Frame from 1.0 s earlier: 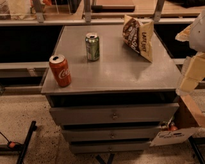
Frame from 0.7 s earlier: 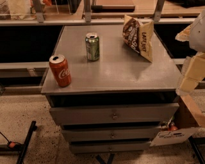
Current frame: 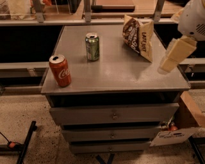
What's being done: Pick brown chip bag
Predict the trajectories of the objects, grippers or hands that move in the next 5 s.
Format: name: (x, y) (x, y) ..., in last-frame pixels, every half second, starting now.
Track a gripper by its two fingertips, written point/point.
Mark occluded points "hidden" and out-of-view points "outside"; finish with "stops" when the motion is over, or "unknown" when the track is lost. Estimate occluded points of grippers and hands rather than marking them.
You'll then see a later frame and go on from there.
robot gripper: (162, 71)/(171, 19) (160, 69)/(170, 16) (160, 68)/(172, 15) (153, 63)/(170, 15) (149, 59)/(168, 14) (145, 51)/(168, 11) (149, 42)/(170, 7) (147, 42)/(169, 8) (142, 43)/(163, 12) (134, 43)/(155, 17) (130, 46)/(148, 22)

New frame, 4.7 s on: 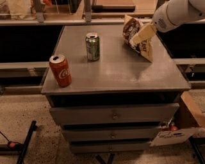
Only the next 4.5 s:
brown chip bag: (138, 37) (137, 37) (136, 37) (133, 37) (129, 36) (129, 31) (137, 23) (148, 18) (156, 13) (159, 7)
robot gripper: (132, 43)/(152, 19) (129, 48)/(146, 24) (126, 52)/(141, 29) (127, 52)/(136, 37) (129, 51)/(132, 45) (135, 44)/(136, 40) (145, 25)/(146, 23) (155, 7)/(156, 5) outside outside

